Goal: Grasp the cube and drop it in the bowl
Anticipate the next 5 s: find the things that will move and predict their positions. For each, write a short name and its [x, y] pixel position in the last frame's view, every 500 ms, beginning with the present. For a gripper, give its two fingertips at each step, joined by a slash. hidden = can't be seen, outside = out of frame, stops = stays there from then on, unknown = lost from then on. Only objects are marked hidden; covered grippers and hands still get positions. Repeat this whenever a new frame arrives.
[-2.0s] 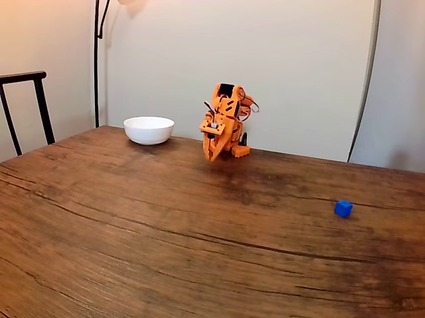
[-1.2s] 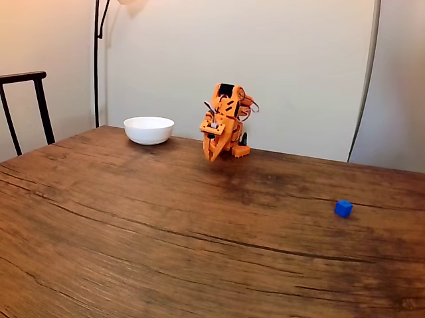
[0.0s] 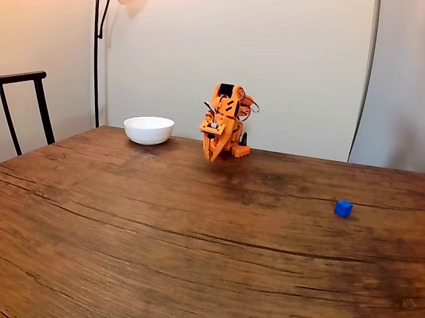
gripper: [209, 157]/[208, 157] [209, 157]/[208, 157] [209, 157]/[208, 157] [213, 157]/[213, 157] [233, 127]/[232, 127] [267, 94]/[266, 94] [278, 84]/[277, 84] [296, 93]/[294, 93] [335, 101]/[334, 101] [364, 119]/[363, 120] [367, 144]/[351, 150]

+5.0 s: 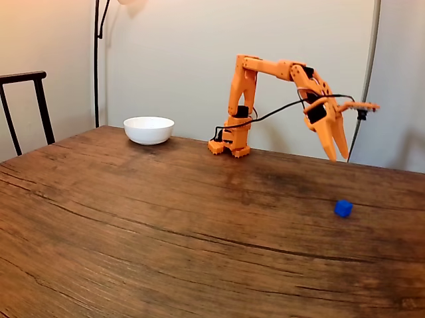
blue cube: [343, 209] [343, 209] [343, 209] [344, 209] [344, 209] [344, 209] [344, 208] [345, 208] [341, 207] [333, 203] [318, 183]
gripper: [367, 144]/[351, 150] [380, 169]/[365, 177] [371, 189]/[352, 200] [370, 198]/[352, 210] [373, 198]/[361, 207] [371, 203]/[360, 211] [375, 206]/[365, 214] [370, 208]/[364, 212] [370, 208]/[364, 213] [369, 208]/[366, 211] [345, 183]/[338, 185]

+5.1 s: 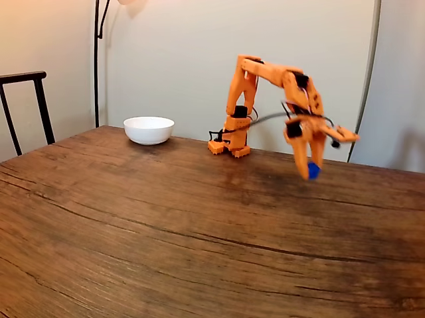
blue cube: [312, 171] [257, 120] [201, 99] [180, 98] [169, 102] [164, 109] [159, 115] hidden hidden hidden hidden
gripper: [336, 171]/[329, 172] [276, 123]/[266, 124] [198, 93]/[192, 95] [169, 97]/[169, 98] [151, 95]/[154, 97] [145, 100]/[149, 102] [144, 108]/[148, 111] [144, 109]/[152, 114] [137, 109]/[139, 110] [138, 100]/[139, 101] [157, 109]/[156, 110]

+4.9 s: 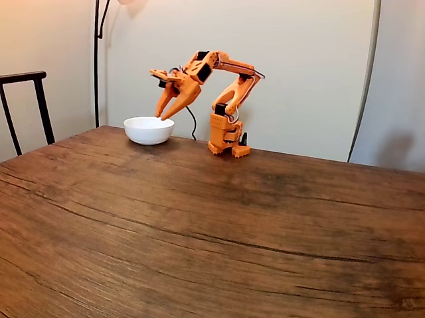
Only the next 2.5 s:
gripper: [151, 106]/[150, 106] [176, 113]/[174, 113] [204, 127]/[200, 128] [215, 146]/[214, 146] [217, 158]/[217, 158] [217, 158]/[217, 158]

